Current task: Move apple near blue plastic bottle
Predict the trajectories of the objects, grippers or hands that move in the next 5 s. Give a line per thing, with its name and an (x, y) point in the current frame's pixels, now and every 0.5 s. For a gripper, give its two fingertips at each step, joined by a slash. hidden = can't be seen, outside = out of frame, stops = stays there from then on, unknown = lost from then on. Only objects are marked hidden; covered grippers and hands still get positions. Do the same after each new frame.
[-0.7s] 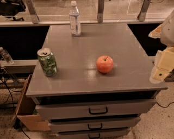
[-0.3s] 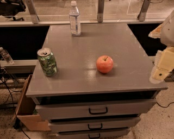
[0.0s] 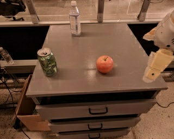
red apple: (105, 64) (105, 64) (105, 64) (105, 64) (105, 64) (104, 65) (104, 63) (105, 59) (110, 54) (108, 48) (105, 40)
robot gripper: (147, 80)/(144, 38) (131, 80)/(131, 43) (120, 80)/(121, 45) (112, 78)/(114, 46) (105, 78)/(109, 48) (101, 74)/(104, 55) (99, 71)/(102, 55) (100, 67)/(103, 52) (105, 62)/(107, 46) (103, 55)/(106, 40) (100, 46)/(104, 33)

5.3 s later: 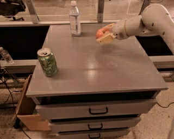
red apple: (103, 35) (97, 34) (91, 33) (89, 33) (87, 33) (86, 33) stops
robot gripper: (98, 41)/(102, 29) (92, 39)/(97, 28) (86, 37)/(91, 27) (84, 36)/(89, 27) (82, 36)/(88, 27) (81, 36)/(87, 27) (81, 37)/(87, 26) (80, 40)/(87, 24) (82, 41)/(91, 21) (95, 38)/(108, 18) (111, 37)/(127, 11)

